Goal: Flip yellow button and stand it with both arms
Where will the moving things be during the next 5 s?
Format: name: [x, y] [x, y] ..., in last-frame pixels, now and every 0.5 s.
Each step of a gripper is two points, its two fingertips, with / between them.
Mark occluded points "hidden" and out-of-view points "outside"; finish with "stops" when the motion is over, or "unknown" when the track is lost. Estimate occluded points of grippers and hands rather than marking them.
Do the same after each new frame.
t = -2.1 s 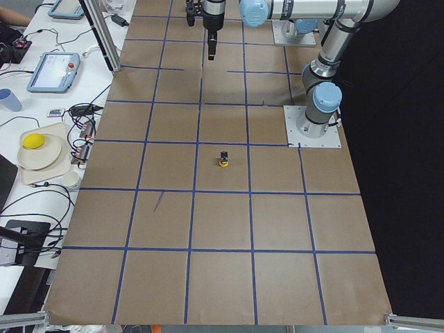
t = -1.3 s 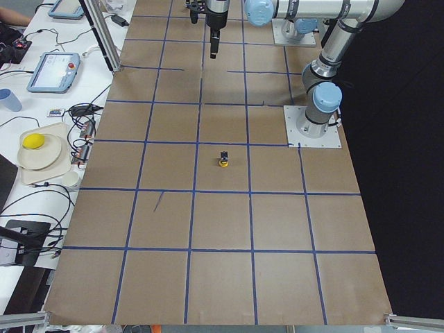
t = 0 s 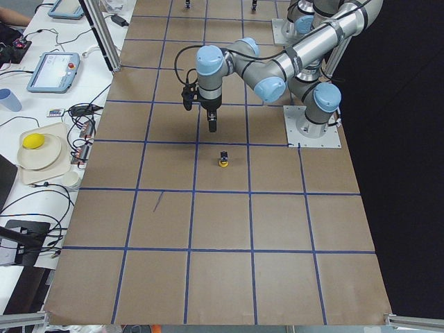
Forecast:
yellow push button with black body: [223, 159] [223, 159] [223, 159] [223, 159] [223, 159] [222, 152] [217, 125] [214, 84] [214, 33] hidden hidden
robot's left gripper: [214, 131]/[212, 113] [223, 161]/[224, 143] [221, 160]/[222, 143] [220, 164]/[221, 148] [223, 164]/[224, 151] [223, 160]/[224, 153] [216, 135]/[217, 127] [214, 86]/[215, 78] [213, 42]/[213, 32] [216, 11]/[217, 2] outside

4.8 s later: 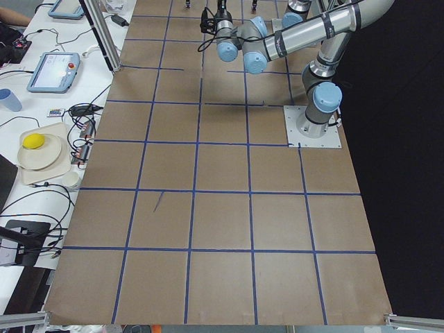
robot's left gripper: [219, 3]/outside outside outside outside outside outside outside outside outside [222, 14]/outside [219, 39]/[218, 18]

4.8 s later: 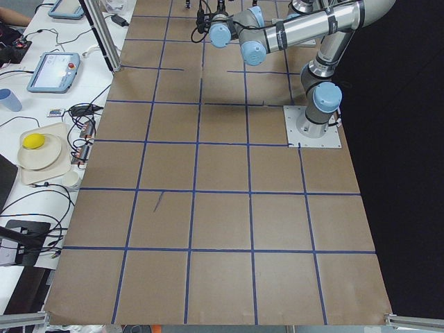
robot's left gripper: [221, 25]/[221, 4] [215, 54]/[214, 34] [210, 68]/[210, 52] [208, 65]/[208, 50] [207, 62]/[207, 48] [203, 59]/[202, 45] stops
robot's right gripper: outside outside outside outside outside outside outside outside outside outside/[221, 1] outside

